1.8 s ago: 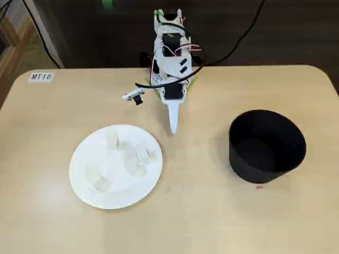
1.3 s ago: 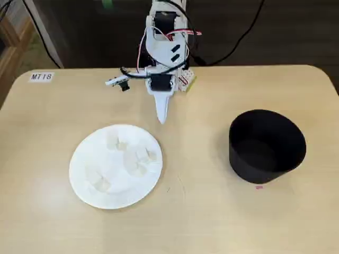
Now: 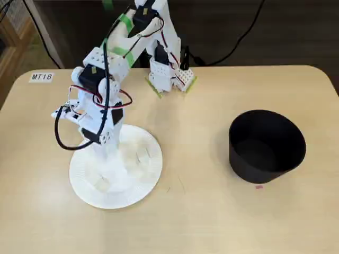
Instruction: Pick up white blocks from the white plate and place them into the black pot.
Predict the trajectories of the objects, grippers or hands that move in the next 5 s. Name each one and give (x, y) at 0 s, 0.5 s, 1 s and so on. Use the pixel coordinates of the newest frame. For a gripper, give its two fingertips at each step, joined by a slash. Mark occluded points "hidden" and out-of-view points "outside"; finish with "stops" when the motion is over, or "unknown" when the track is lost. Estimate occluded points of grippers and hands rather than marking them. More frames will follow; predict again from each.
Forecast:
white block: (93, 175) (93, 175) (93, 175) (79, 176) (251, 108) (270, 123) (271, 166) stops
white robot gripper: (105, 160)/(110, 153) (83, 184)/(108, 163) (88, 183)/(103, 171) (69, 184)/(88, 168) (257, 114)/(246, 112) (276, 128)/(264, 128) (290, 135)/(265, 129) (173, 125)/(172, 123) (143, 138)/(145, 130) (114, 151)/(118, 137) (108, 157)/(113, 139)

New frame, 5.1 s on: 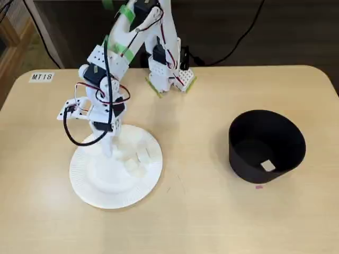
white block: (268, 166) (268, 166) (268, 166) (268, 166) (268, 166) (262, 169) (258, 171) stops
white block: (112, 141) (110, 143) (175, 134) (244, 121) (276, 133) (270, 148) (266, 149) stops
white block: (142, 155) (142, 155) (142, 155) (142, 155) (142, 155) (142, 155) (142, 155) (142, 155) (142, 155) (141, 155) (162, 157)
white robot gripper: (109, 157)/(113, 139) (108, 150)/(112, 139) (177, 139)/(175, 129) (253, 124)/(241, 117) (297, 122)/(274, 120) (255, 130)/(243, 129) (187, 137)/(186, 134) (140, 145)/(140, 140) (146, 160)/(143, 147) (143, 164)/(141, 150) (162, 163)/(160, 151)

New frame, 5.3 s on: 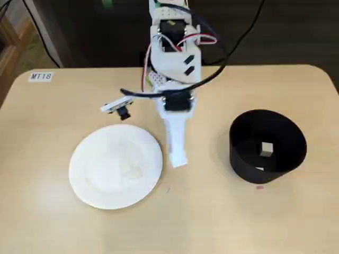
white block: (178, 159) (269, 129) (268, 141) (268, 154) (268, 166) stops
white block: (126, 167) (126, 167) (126, 167) (126, 167) (126, 167) (126, 167) (126, 167) (122, 169) (149, 160) (228, 133) (273, 130)
white robot gripper: (178, 162)/(175, 151) (276, 133)/(263, 132) (228, 140)/(220, 138) (180, 148)/(176, 144) (132, 155)/(133, 150) (130, 174)/(128, 156) (127, 180)/(124, 161) (122, 177)/(121, 163) (149, 167)/(148, 155) (234, 136)/(222, 132) (291, 121)/(265, 121)

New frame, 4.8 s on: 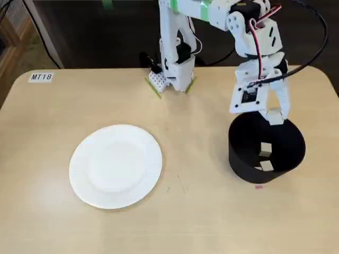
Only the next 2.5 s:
white block: (266, 149) (266, 149) (261, 144) stops
white block: (275, 117) (270, 151) (266, 157) stops
white robot gripper: (286, 118)/(266, 117) (300, 126)/(263, 128) (221, 104)/(218, 101) (205, 111)/(203, 109) (190, 119)/(189, 117) (174, 127)/(174, 125)

